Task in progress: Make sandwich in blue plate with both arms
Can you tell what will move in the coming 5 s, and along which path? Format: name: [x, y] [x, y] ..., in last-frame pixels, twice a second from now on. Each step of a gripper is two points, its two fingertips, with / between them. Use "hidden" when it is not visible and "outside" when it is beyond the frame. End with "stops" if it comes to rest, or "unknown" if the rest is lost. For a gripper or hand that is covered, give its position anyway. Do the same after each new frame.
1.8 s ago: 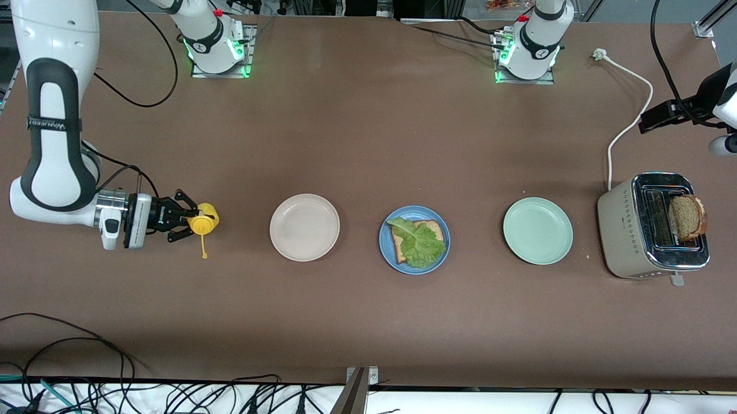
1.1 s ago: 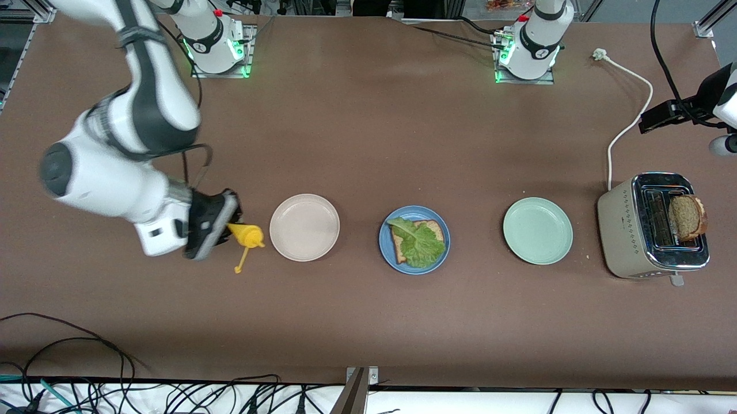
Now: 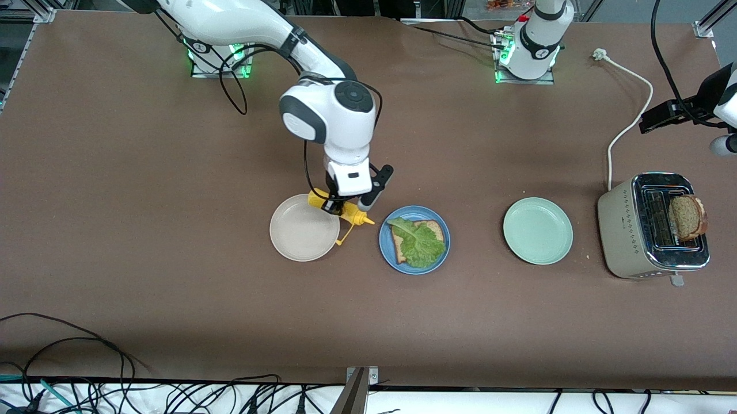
yellow mustard bottle: [340, 208] [344, 209] [348, 209] [329, 200] [310, 191] [259, 193] [186, 201] [153, 199] [160, 194] [173, 193] [183, 193]
robot's left gripper: [642, 128]/[691, 120] [643, 128]/[691, 120] [643, 128]/[691, 120] [643, 128]/[691, 120] [643, 128]/[691, 120] [659, 130]/[706, 119] [667, 140]/[717, 132] [681, 167]/[730, 163] [688, 191]/[736, 191] [694, 202]/outside [689, 210]/[730, 212]
robot's right gripper: [337, 213]/[338, 212] [347, 214]/[347, 213] [346, 215]/[346, 215] [346, 216]/[346, 215] [324, 198]/[324, 197] [264, 192]/[265, 192] [188, 197]/[189, 196] [161, 201]/[161, 200] [172, 192]/[172, 191] [183, 190]/[183, 190] [193, 191]/[193, 190]

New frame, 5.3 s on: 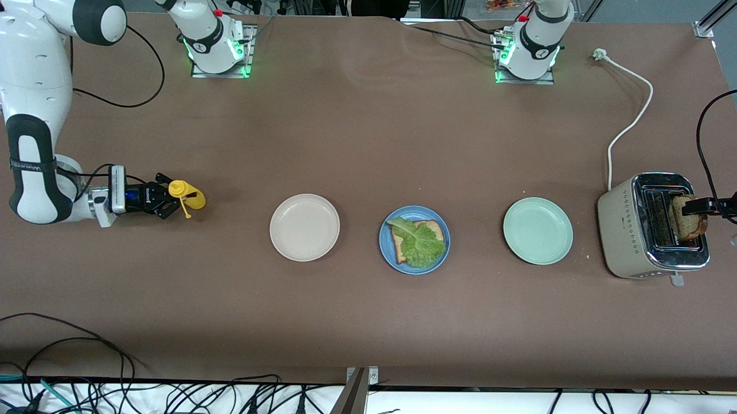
toasted bread slice: [684, 217] [684, 217] [686, 217] [699, 214] [715, 195] [713, 188] [679, 193] [612, 189] [536, 189] [470, 204] [426, 211]
robot's left gripper: [684, 212]/[721, 214] [692, 213]/[702, 214] [697, 214]/[702, 215] [722, 203]/[726, 203] outside outside [695, 180]/[699, 181] [632, 176]/[635, 177] [553, 178]/[555, 179] [489, 196]/[491, 196] [444, 205]/[446, 205]
robot's right gripper: [196, 192]/[196, 191] [198, 195]/[198, 191] [193, 206]/[192, 182] [175, 204]/[174, 174] [147, 195]/[143, 164] [114, 185]/[106, 149] [101, 169]/[97, 132] [89, 159]/[108, 127] [85, 140]/[130, 130] [96, 153]/[138, 151] [98, 150]/[141, 149]

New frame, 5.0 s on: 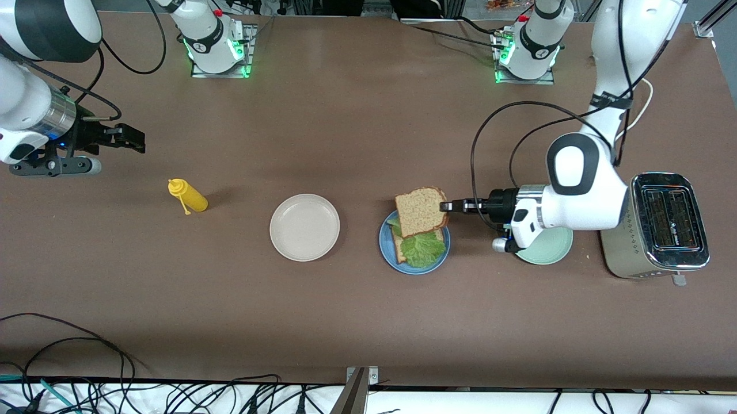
toasted bread slice: [421, 212] [415, 218] [413, 224] stops
robot's left gripper: [441, 205]/[443, 205] [432, 212]/[433, 212] [431, 220]/[432, 220] [433, 222]/[434, 222] [440, 231]/[447, 233] [443, 234]/[452, 236] [474, 232]/[491, 239] [526, 197]/[554, 213] [573, 148]/[611, 162] [597, 111]/[642, 119] [612, 99]/[661, 99]
robot's right gripper: [98, 151]/[141, 149] [96, 156]/[140, 154] [90, 158]/[134, 162] [91, 159]/[135, 163] [92, 159]/[136, 162] [93, 158]/[136, 163] [93, 158]/[136, 163] [93, 161]/[136, 166] stops

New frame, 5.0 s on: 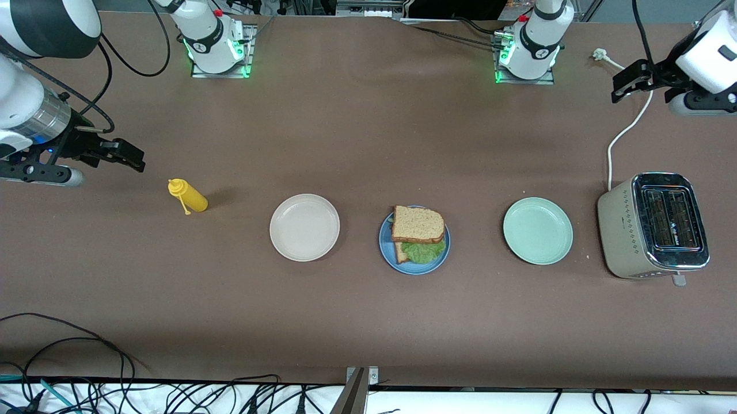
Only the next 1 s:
robot's left gripper: [615, 98]/[663, 99] [627, 109]/[677, 108] [632, 107]/[682, 106]

